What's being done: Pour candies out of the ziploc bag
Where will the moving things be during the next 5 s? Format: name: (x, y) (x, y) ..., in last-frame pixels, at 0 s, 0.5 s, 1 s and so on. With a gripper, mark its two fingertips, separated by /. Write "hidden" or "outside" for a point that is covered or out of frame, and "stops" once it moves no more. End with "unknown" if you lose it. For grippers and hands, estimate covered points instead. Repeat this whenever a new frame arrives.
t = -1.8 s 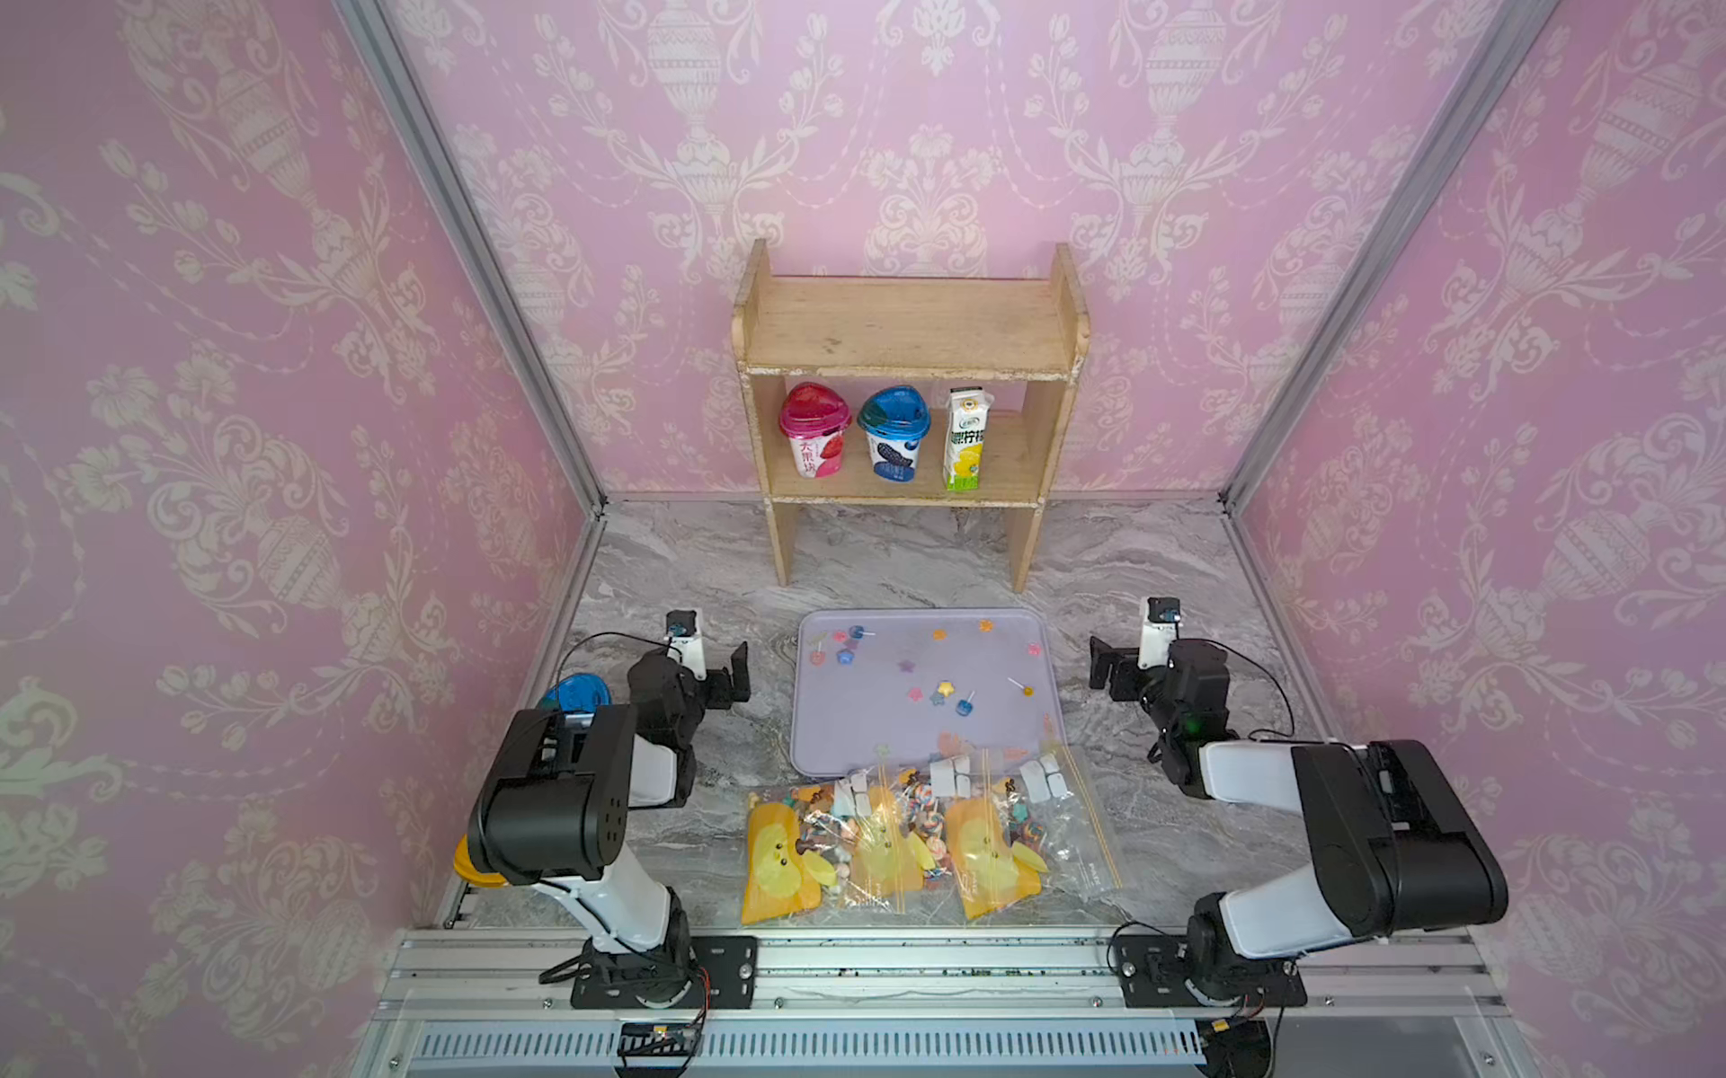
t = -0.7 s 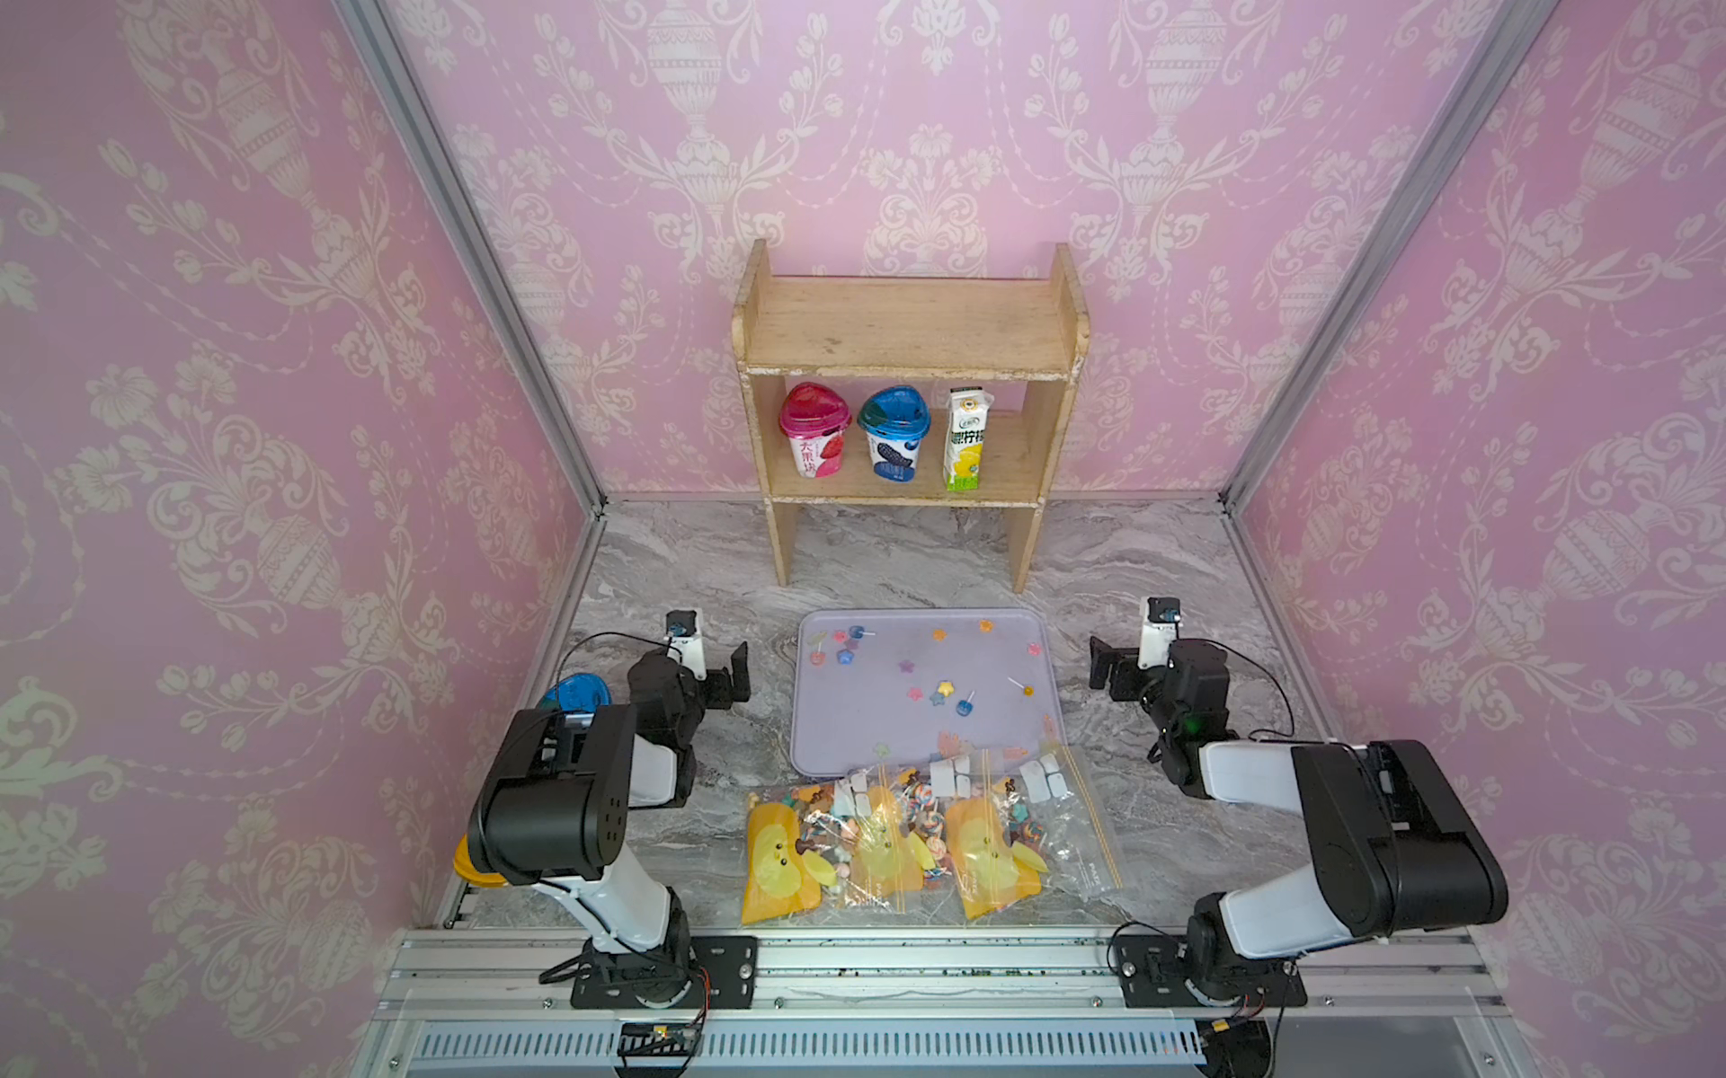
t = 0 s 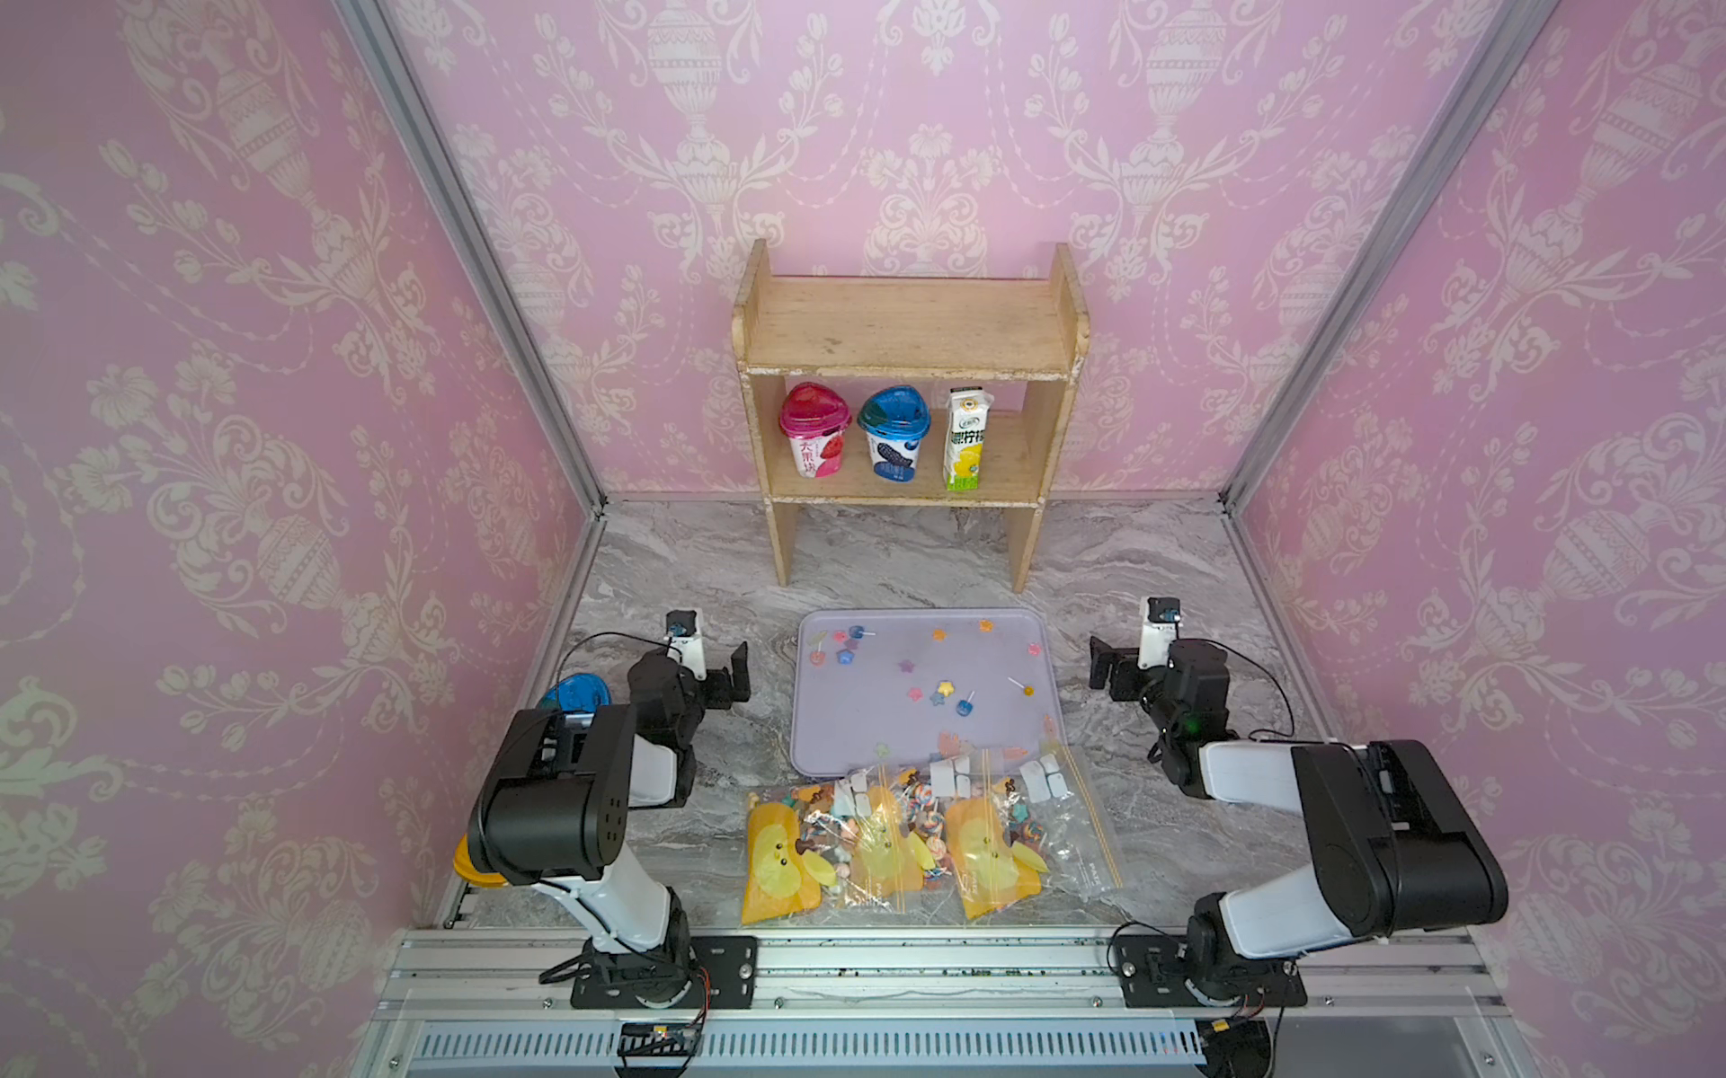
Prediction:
robot's left gripper: (683, 644)/(744, 646) (665, 653)/(729, 650) (669, 647)/(732, 644) (670, 649)/(733, 647) (662, 650)/(726, 645) (651, 654)/(716, 645) (626, 629)/(695, 615) (619, 621)/(691, 603) (638, 621)/(713, 605) (736, 649)/(804, 648) (785, 716)/(848, 715)
robot's right gripper: (1094, 639)/(1157, 638) (1094, 639)/(1157, 638) (1094, 639)/(1157, 638) (1094, 639)/(1157, 638) (1094, 639)/(1157, 638) (1094, 639)/(1157, 638) (1099, 582)/(1166, 585) (1116, 574)/(1179, 597) (1075, 586)/(1138, 605) (1030, 625)/(1091, 633) (1024, 657)/(1070, 657)

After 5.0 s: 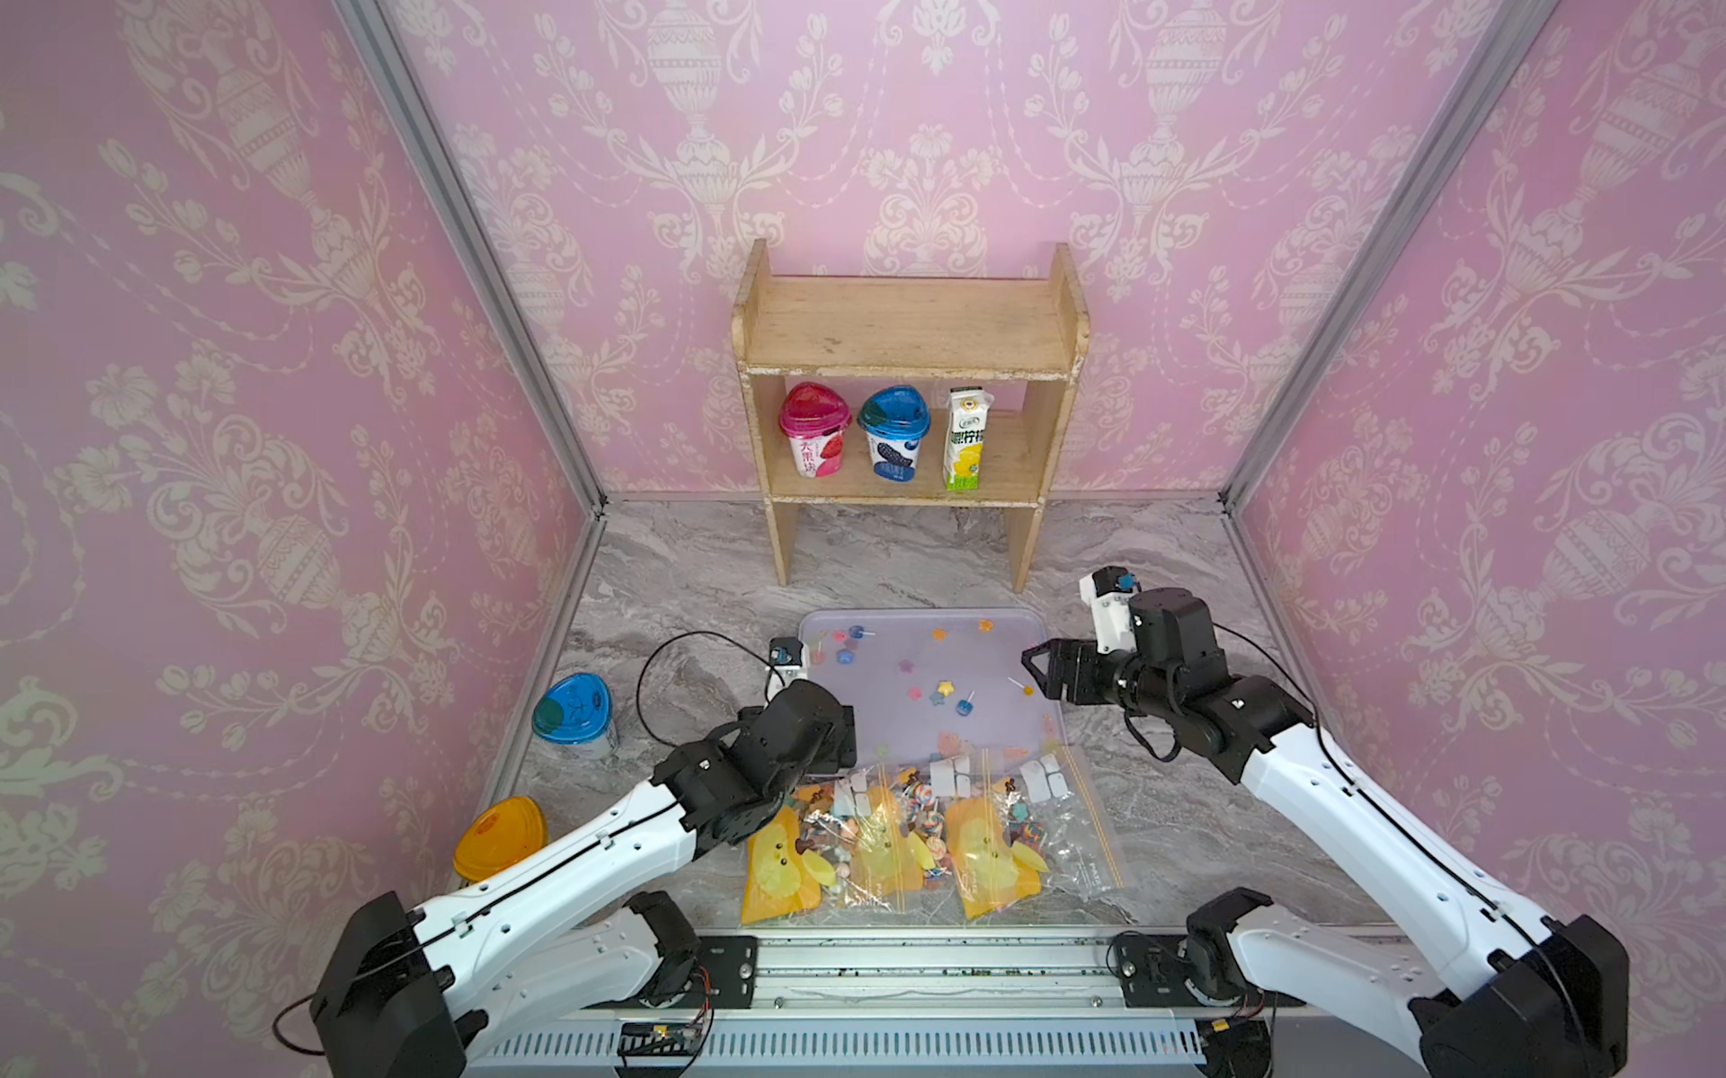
robot's left gripper: (784, 716)/(848, 716) (752, 785)/(812, 771) (740, 816)/(798, 796) (758, 817)/(794, 801) (772, 799)/(797, 786) (755, 780)/(800, 759) (800, 764)/(841, 759) (843, 791)/(881, 796) (870, 807)/(900, 815) (871, 820)/(896, 827) (877, 824)/(891, 828)
robot's right gripper: (1024, 657)/(1070, 658) (955, 724)/(990, 710) (943, 758)/(971, 746) (917, 823)/(931, 813) (900, 831)/(910, 825) (884, 823)/(887, 821) (884, 795)/(885, 795) (914, 761)/(919, 760) (930, 783)/(947, 781) stops

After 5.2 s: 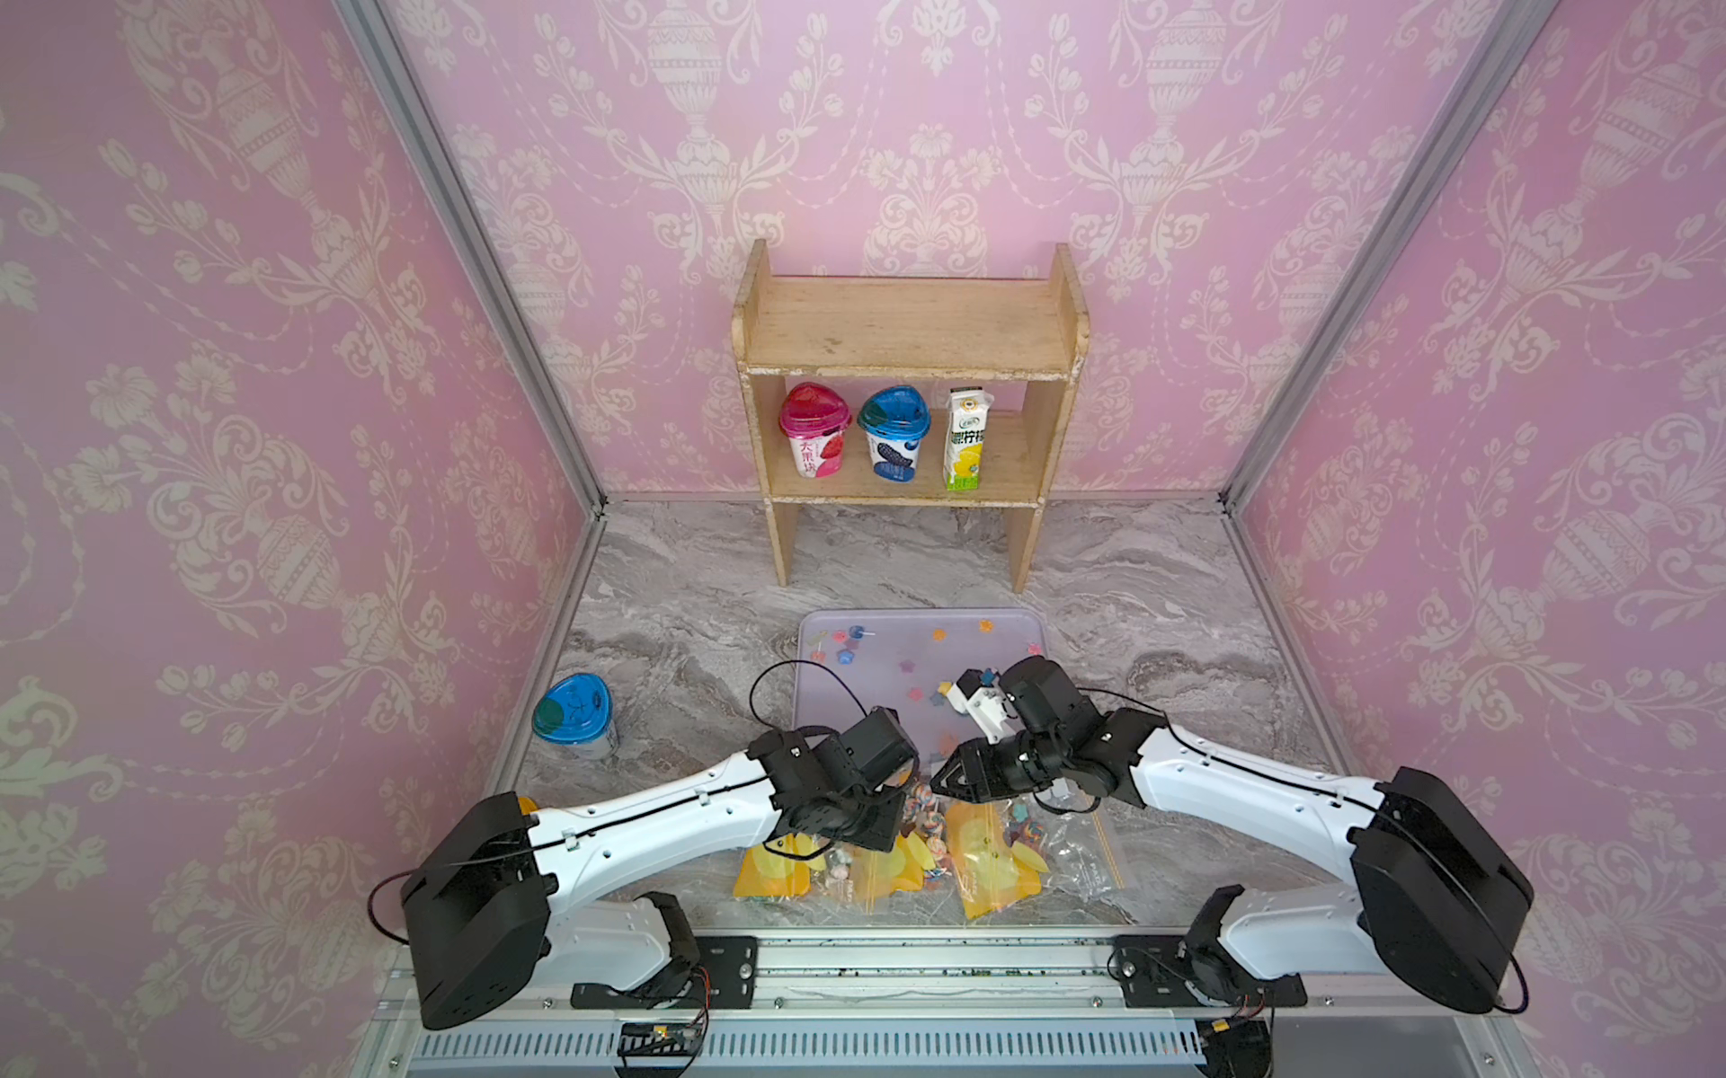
robot's left gripper: (879, 824)/(888, 827) (881, 823)/(882, 823) (875, 818)/(875, 818) (873, 816)/(873, 816) (867, 813)/(867, 813) (843, 790)/(843, 790) (859, 782)/(875, 785) (869, 803)/(892, 808) (875, 803)/(901, 808) (863, 801)/(888, 805) (860, 799)/(885, 803)
robot's right gripper: (931, 787)/(946, 785) (916, 815)/(932, 810) (886, 823)/(902, 817) (874, 832)/(887, 828) (877, 825)/(877, 825) (882, 815)/(883, 815) (895, 816)/(895, 816) (893, 793)/(893, 793) (893, 793)/(893, 793) (900, 798)/(910, 797) (901, 799)/(913, 798)

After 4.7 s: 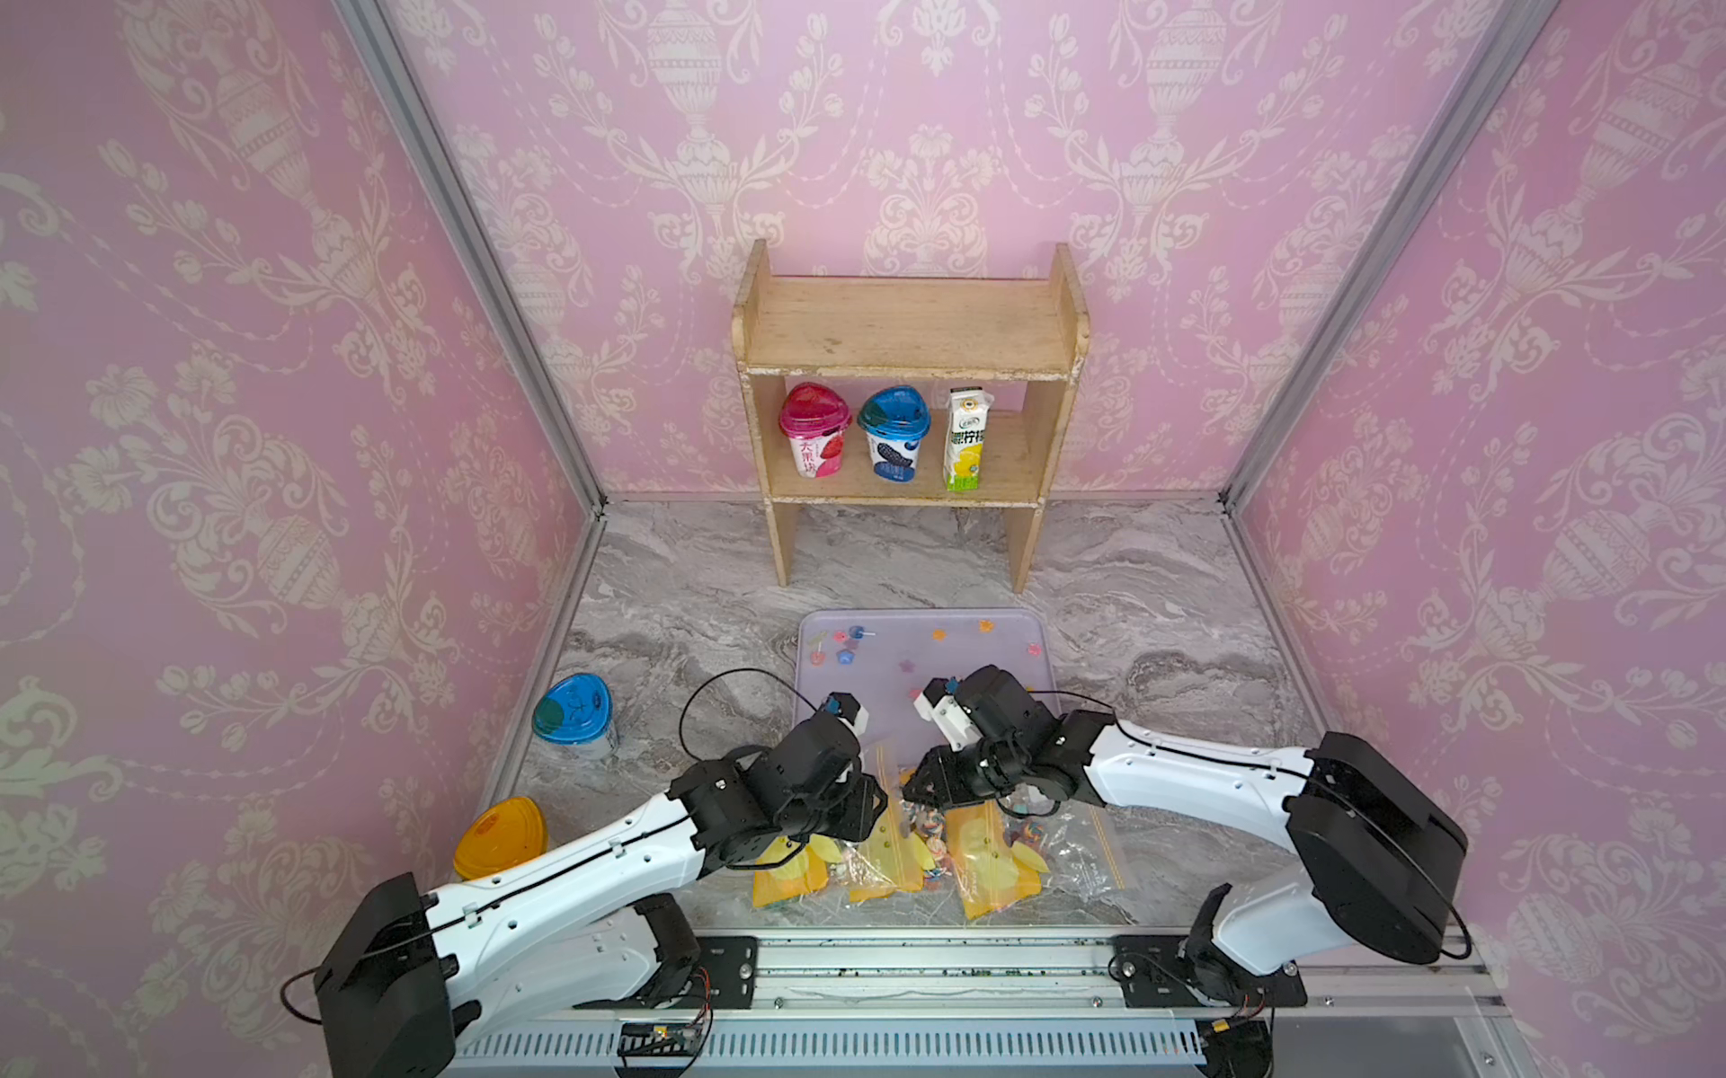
robot's right gripper: (904, 795)/(916, 793) (897, 805)/(909, 803) (890, 814)/(902, 811) (880, 811)/(891, 809) stops

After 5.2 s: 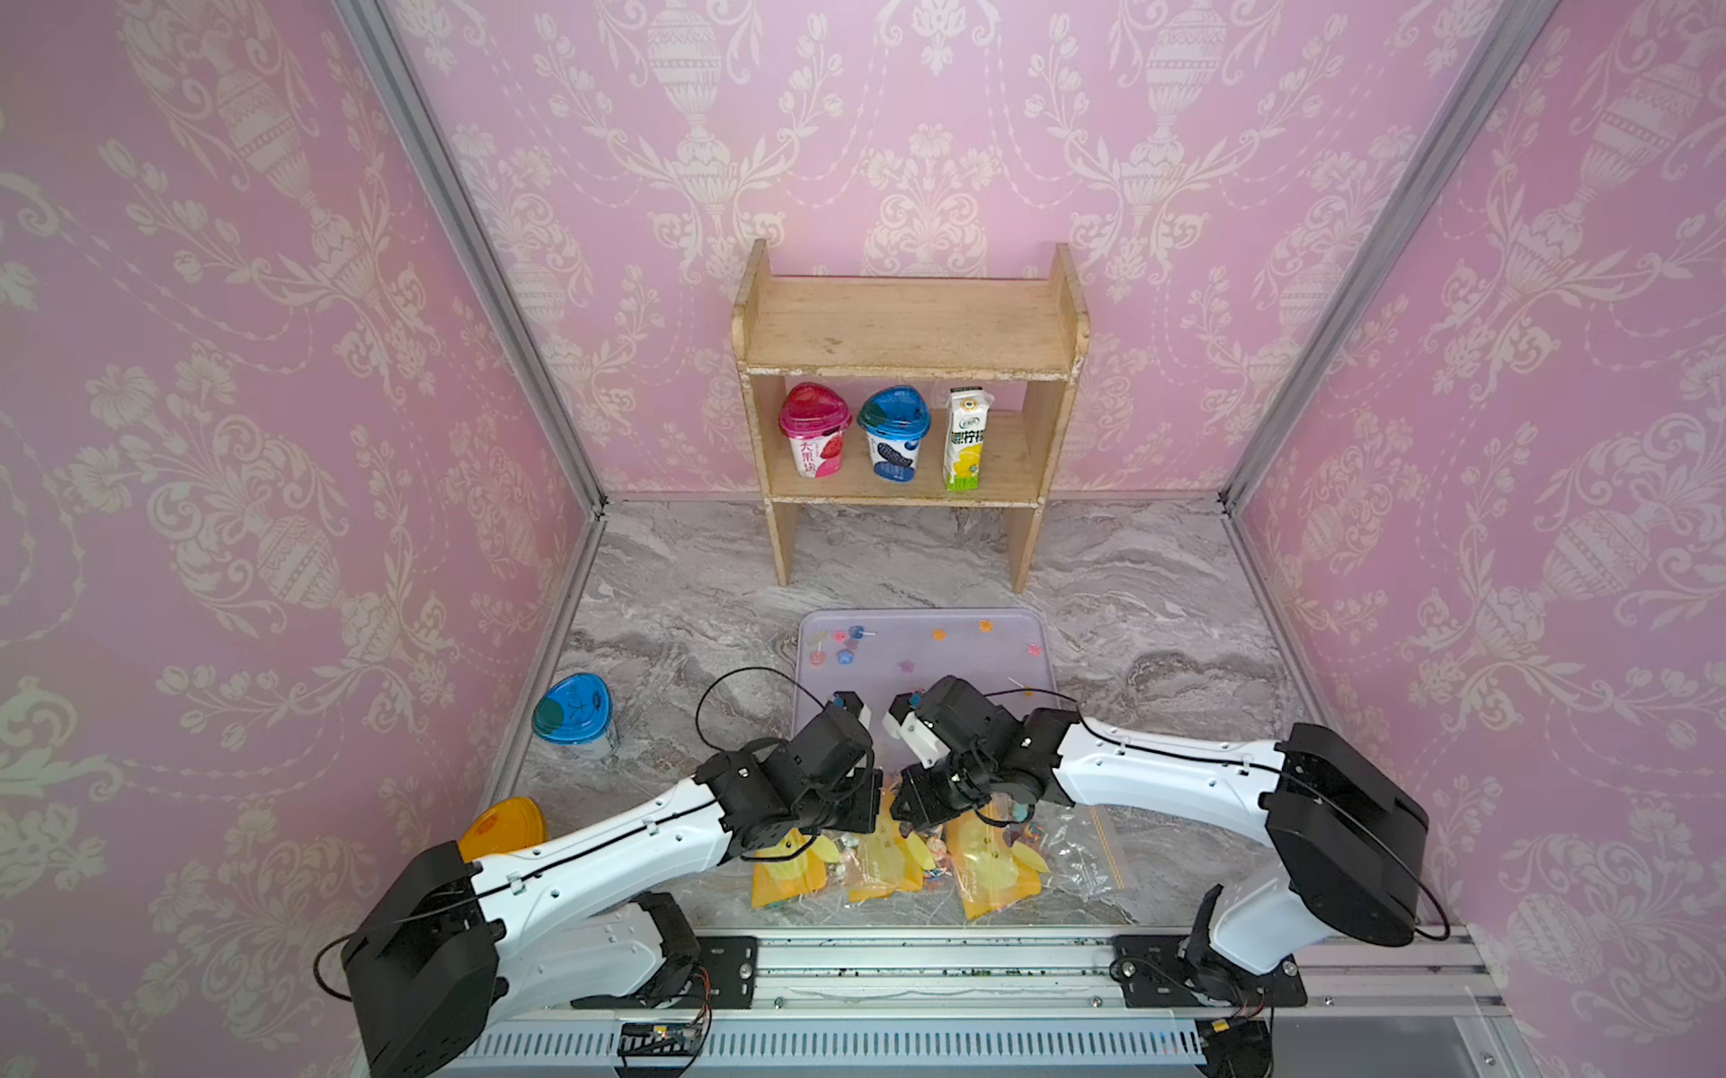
robot's left gripper: (875, 799)/(875, 799) (877, 796)/(877, 796) (883, 793)/(883, 793) (883, 793)/(884, 793) (883, 793)/(883, 793) (882, 787)/(883, 787) (875, 785)/(875, 785) (871, 762)/(871, 762) (865, 757)/(868, 758) (830, 746)/(863, 752) (779, 789)/(823, 782)
robot's right gripper: (893, 813)/(894, 813) (890, 806)/(898, 803) (881, 806)/(890, 802) (883, 811)/(894, 807) (883, 814)/(883, 814) (894, 801)/(894, 801) (912, 791)/(913, 791) (927, 787)/(927, 787) (931, 784)/(934, 783) (918, 763)/(940, 756) (896, 777)/(920, 768)

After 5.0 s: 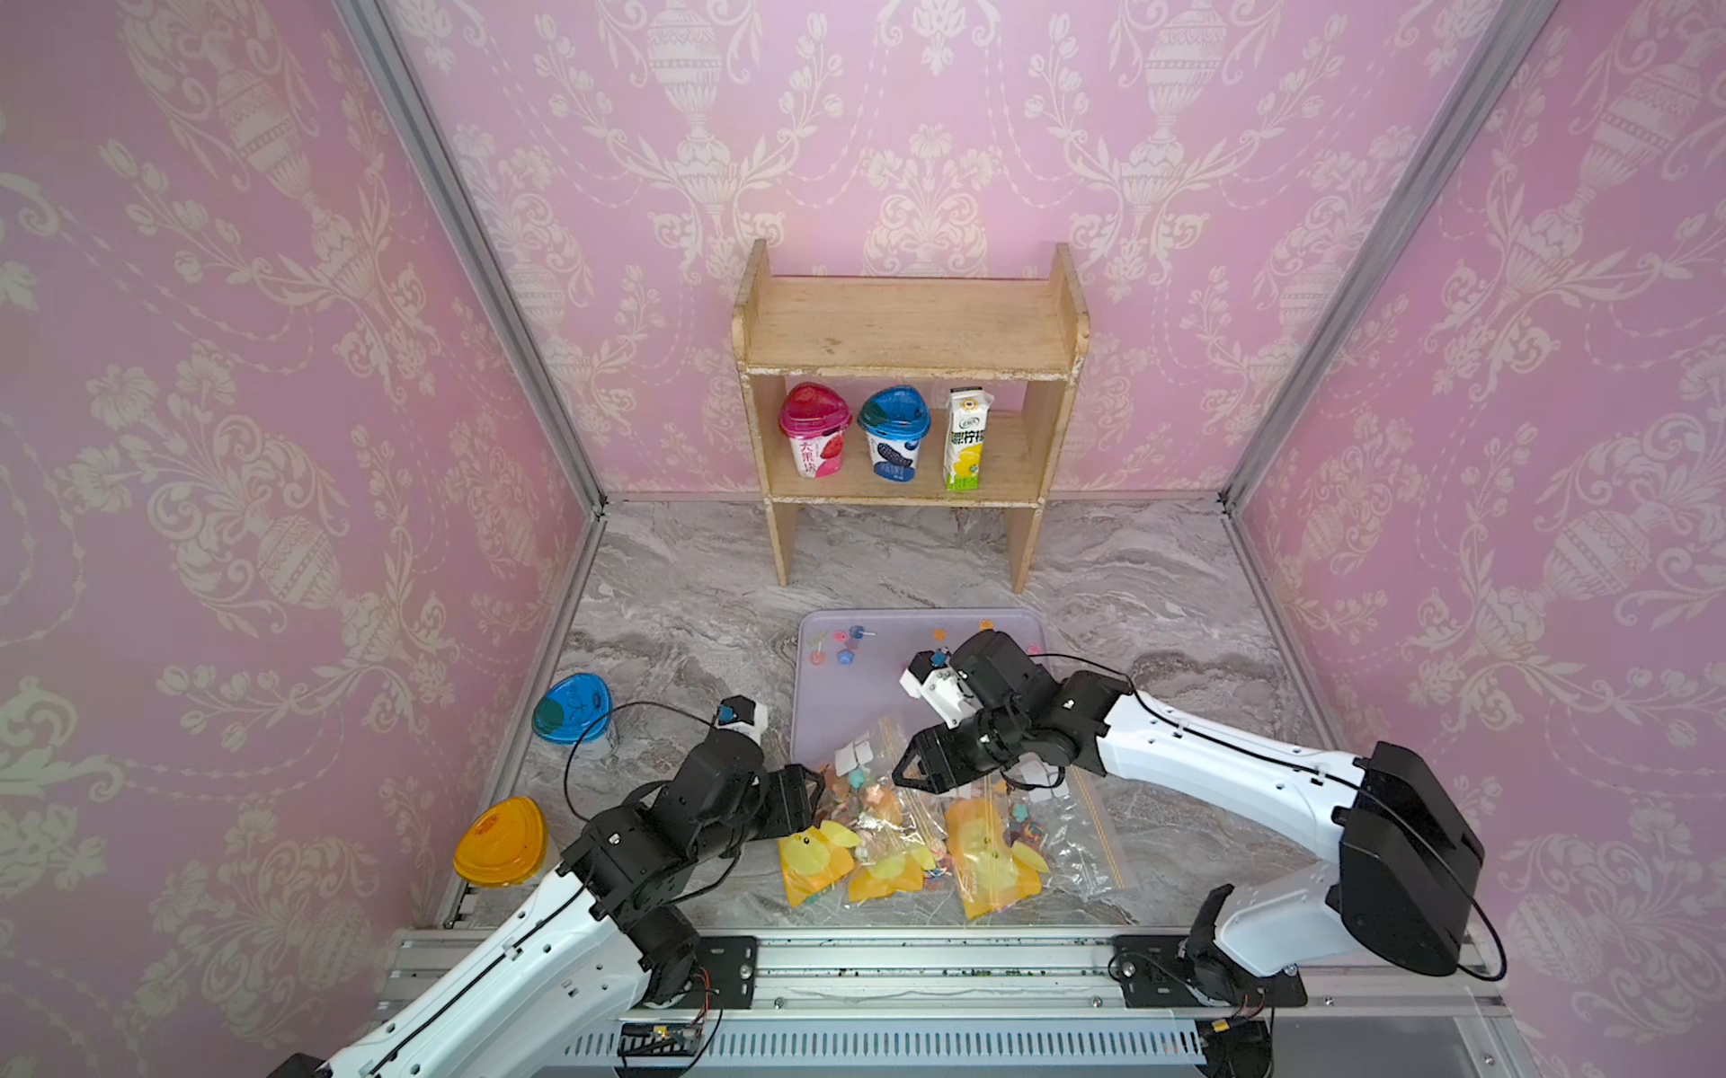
yellow ziploc bag of candies: (850, 814) (850, 814) (847, 814) (847, 812) (846, 802) (845, 777) (865, 727) (897, 683) (917, 663) stops
robot's left gripper: (778, 791)/(822, 784) (772, 817)/(816, 804) (770, 842)/(807, 825) (791, 837)/(803, 831) (795, 820)/(800, 817) (798, 782)/(803, 779) (822, 726)/(826, 723) (863, 669)/(868, 667) (888, 645)/(893, 643) (899, 625)/(904, 624) (895, 621)/(900, 619)
robot's right gripper: (895, 779)/(919, 769) (881, 784)/(891, 781) (883, 782)/(883, 782) (882, 779)/(883, 779) (874, 763)/(875, 763) (874, 735)/(874, 735) (902, 690)/(902, 690) (929, 650)/(930, 650) (957, 633)/(958, 633) (966, 638)/(966, 638) (975, 638)/(975, 638)

